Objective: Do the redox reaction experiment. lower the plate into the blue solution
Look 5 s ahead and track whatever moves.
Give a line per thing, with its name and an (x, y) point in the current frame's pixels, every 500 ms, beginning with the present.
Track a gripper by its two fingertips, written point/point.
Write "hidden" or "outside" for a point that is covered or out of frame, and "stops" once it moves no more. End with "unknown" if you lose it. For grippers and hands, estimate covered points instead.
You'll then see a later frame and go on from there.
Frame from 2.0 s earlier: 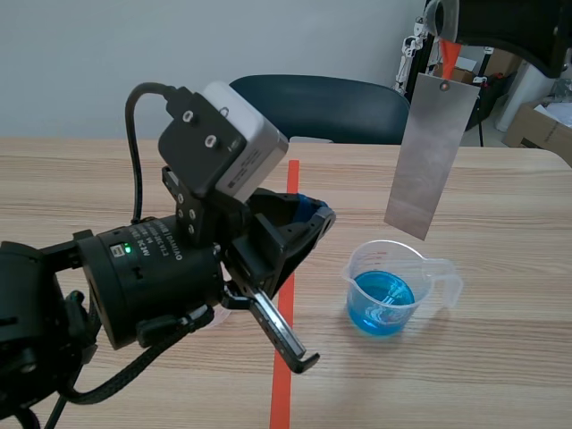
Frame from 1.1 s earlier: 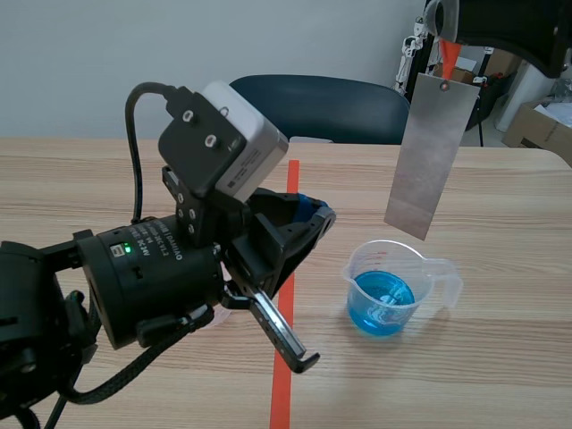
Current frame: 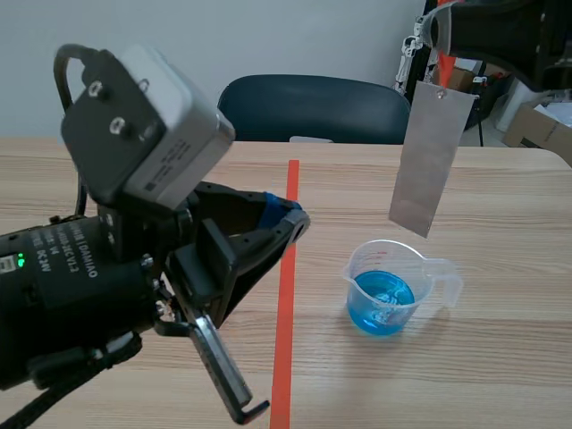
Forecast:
metal plate with orange tab: (430, 156) (413, 156) (405, 170) (405, 180) (408, 191) (411, 203) (412, 214) (408, 228) (403, 242) (397, 256) (396, 262)
robot's left gripper: (297, 219)/(297, 219) (203, 280)/(221, 306) (133, 212)/(168, 258) (84, 217)/(118, 260) (56, 196)/(117, 279) (17, 145)/(94, 268) stops
robot's right gripper: (442, 24)/(443, 23) (423, 32)/(424, 32) (415, 50)/(416, 49) (415, 62)/(416, 61) (415, 74)/(417, 73) (413, 92)/(414, 91) (414, 110)/(415, 109) (410, 120)/(411, 120) (401, 136)/(402, 136) (395, 168)/(396, 167) (393, 184)/(394, 183)

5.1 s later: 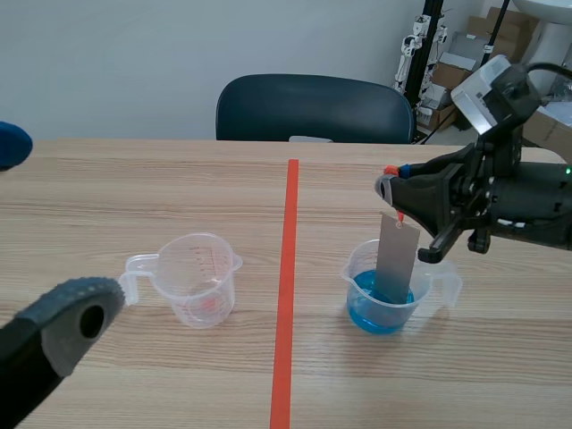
robot's left gripper: (17, 149)/(95, 272) (18, 151)/(96, 274) (18, 151)/(96, 274) (18, 151)/(96, 274) (15, 145)/(93, 268) (10, 136)/(89, 258) (25, 169)/(102, 291) (26, 170)/(102, 293) (22, 159)/(99, 284) (29, 166)/(105, 308) (23, 159)/(100, 287)

